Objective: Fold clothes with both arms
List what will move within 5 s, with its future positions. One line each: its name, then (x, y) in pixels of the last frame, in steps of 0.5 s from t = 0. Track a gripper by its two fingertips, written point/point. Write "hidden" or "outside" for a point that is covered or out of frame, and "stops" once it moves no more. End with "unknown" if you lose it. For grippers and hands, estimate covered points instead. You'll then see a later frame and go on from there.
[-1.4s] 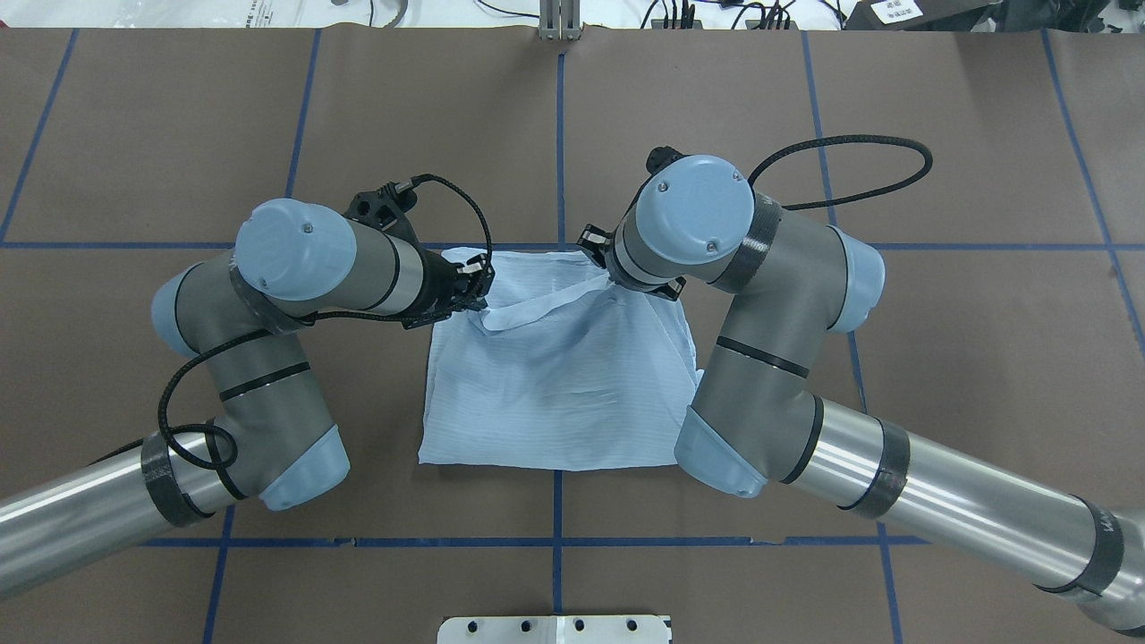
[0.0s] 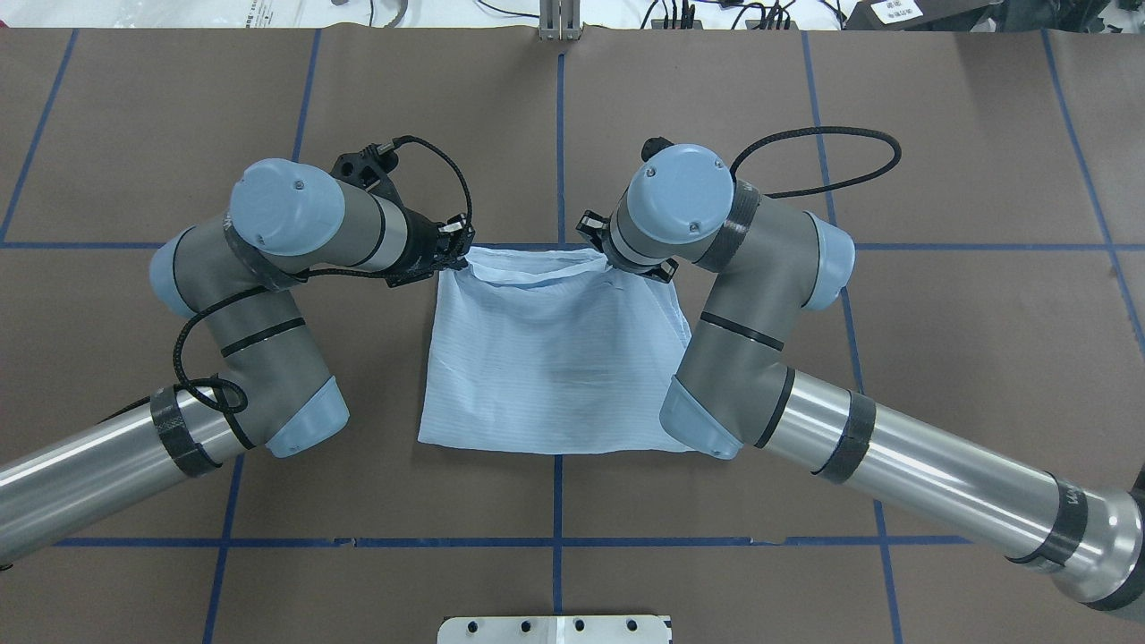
robot's left gripper: (459, 260)/(460, 259) (456, 257)/(457, 256) (442, 264)/(471, 246) (397, 249)/(450, 217) (249, 195)/(310, 179) outside/(52, 191) outside outside outside outside outside
robot's right gripper: (614, 257)/(615, 257) (610, 253)/(611, 253) (592, 242)/(625, 261) (628, 203)/(686, 232) (805, 182)/(876, 187) (1006, 206)/(1081, 191) outside outside outside outside outside

